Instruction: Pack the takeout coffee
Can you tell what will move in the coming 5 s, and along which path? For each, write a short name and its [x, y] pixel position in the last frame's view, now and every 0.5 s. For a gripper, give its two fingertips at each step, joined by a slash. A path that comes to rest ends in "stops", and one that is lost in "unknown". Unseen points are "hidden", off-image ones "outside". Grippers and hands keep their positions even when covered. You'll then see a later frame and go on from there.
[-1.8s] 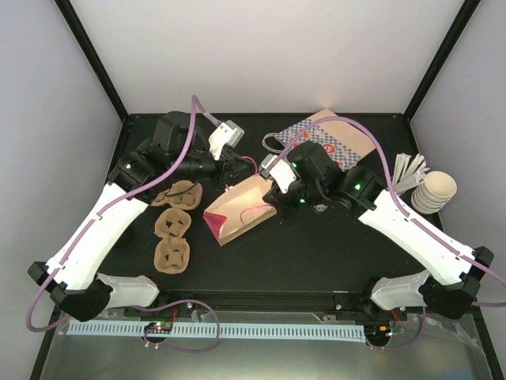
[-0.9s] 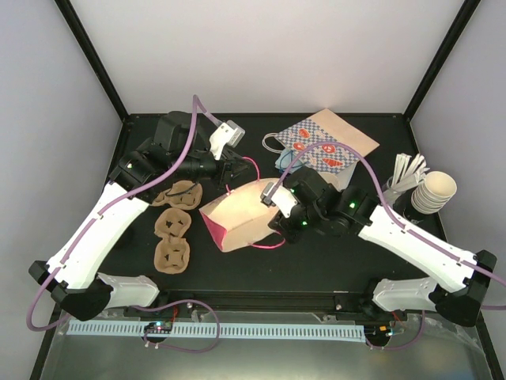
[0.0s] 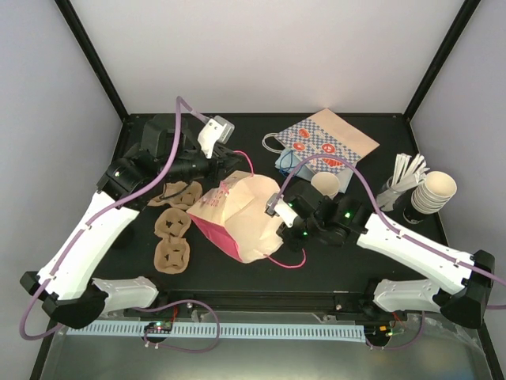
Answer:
pink and tan paper bag: [238, 216] [242, 217] [249, 220] [259, 214] [265, 209] [260, 210] [257, 205] [257, 188] [260, 186] [260, 191] [257, 193]
robot's left gripper: [243, 158]/[243, 158] [254, 169]/[254, 169] [260, 174]/[260, 174] [257, 172]/[257, 172] [256, 172]/[256, 172] [260, 172]/[260, 172] [257, 159]/[257, 159] [258, 138]/[258, 138] [260, 129]/[260, 129] [228, 143]/[243, 136] [174, 154]/[202, 149]
robot's right gripper: [279, 234]/[279, 234] [272, 220]/[272, 220] [274, 207]/[274, 207] [296, 192]/[296, 192] [298, 191]/[298, 191] [285, 192]/[286, 191] [337, 164]/[338, 164] [339, 179]/[340, 179] [342, 186]/[343, 186] [338, 190]/[339, 190] [334, 190]/[335, 190]

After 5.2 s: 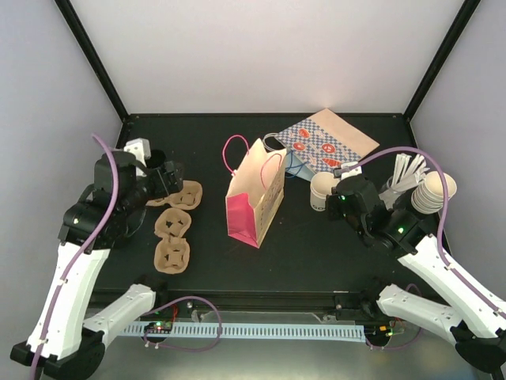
robot's left gripper: [150, 174]/[182, 166] [141, 219]/[173, 207] [152, 237]/[178, 225] [163, 245]/[186, 232] [166, 223]/[190, 212] [162, 192]/[186, 182] [164, 198]/[188, 188] [179, 201]/[201, 191] [174, 197]/[198, 188] [157, 193]/[180, 185] [165, 190]/[187, 186]

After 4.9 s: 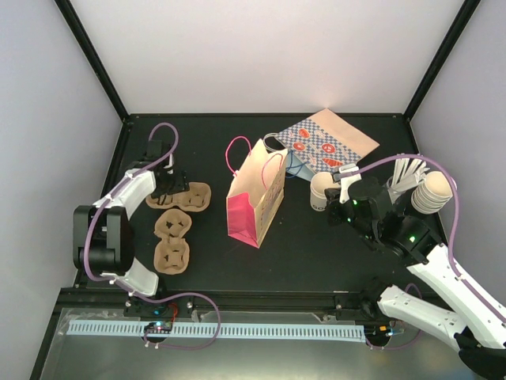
robot's left gripper: [163, 191]/[185, 186] [173, 195]/[194, 192] [193, 193]/[208, 194] [199, 195]/[214, 196] [201, 195]/[219, 196] [204, 195]/[213, 195] [201, 190]/[206, 191] [205, 195]/[218, 195] [208, 199]/[216, 199] [207, 197]/[211, 197] [206, 193]/[210, 193]
robot's right gripper: [326, 192]/[328, 191] [326, 192]/[328, 191] [326, 192]/[327, 191] [327, 192]/[329, 192] [327, 192]/[328, 192] [326, 192]/[328, 192] [324, 194]/[325, 193] [322, 195]/[324, 194] [323, 195]/[325, 194] [322, 195]/[324, 194] [299, 219]/[306, 215]

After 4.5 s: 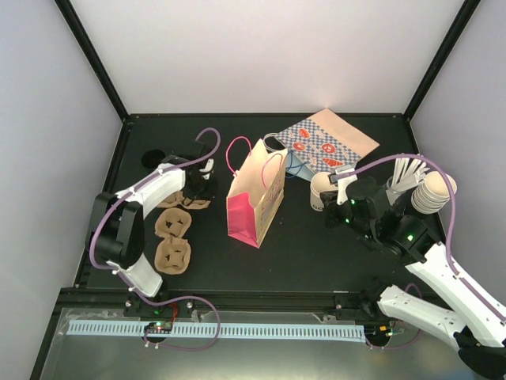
pink and tan paper bag: [256, 193] [256, 193] [256, 193] [256, 193] [258, 190] [268, 179] stops
brown pulp cup carrier: [183, 196] [183, 195] [184, 195] [185, 195] [185, 196] [186, 197] [189, 199] [187, 196] [189, 195] [194, 195] [200, 199]
robot's right gripper: [321, 195]/[324, 195] [296, 222]/[304, 218] [271, 255]/[286, 241] [254, 250]/[275, 234] [256, 234]/[281, 223] [276, 219]/[302, 214] [276, 222]/[303, 214] [281, 229]/[308, 220] [277, 229]/[302, 217] [252, 225]/[271, 213] [252, 227]/[270, 215]

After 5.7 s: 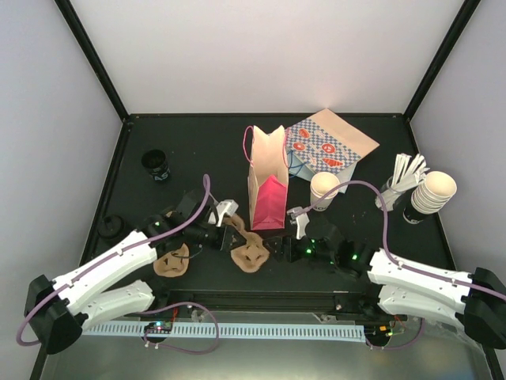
brown pulp cup carrier: [242, 245] [250, 242] [250, 241] [250, 240] [250, 240] [250, 240] [251, 239] [252, 239] stops
robot's left gripper: [241, 241]/[245, 242] [248, 248]/[255, 250] [257, 261]/[265, 266] [261, 259]/[270, 266] [263, 262]/[271, 267] [266, 261]/[274, 267] [270, 258]/[277, 264] [269, 259]/[276, 265] [271, 260]/[276, 264] [273, 260]/[274, 262] [273, 257]/[274, 257]
robot's right gripper: [263, 242]/[280, 238] [270, 245]/[285, 244] [282, 254]/[294, 254] [280, 255]/[291, 255] stops

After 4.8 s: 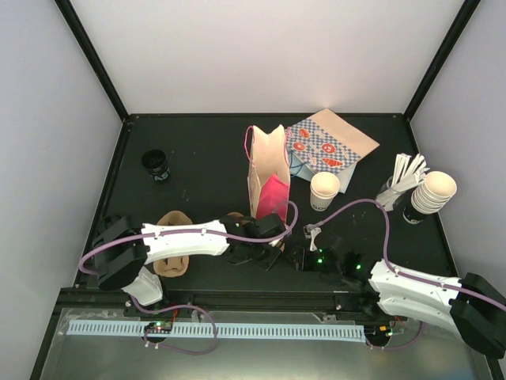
robot's left gripper: [273, 259]/[274, 260] [273, 254]/[274, 254] [274, 253]/[275, 253] [274, 252]/[275, 252] [273, 252]/[274, 252] [273, 252]/[274, 252] [272, 252]/[273, 252] [272, 249]/[272, 250] [270, 245]/[271, 246] stops

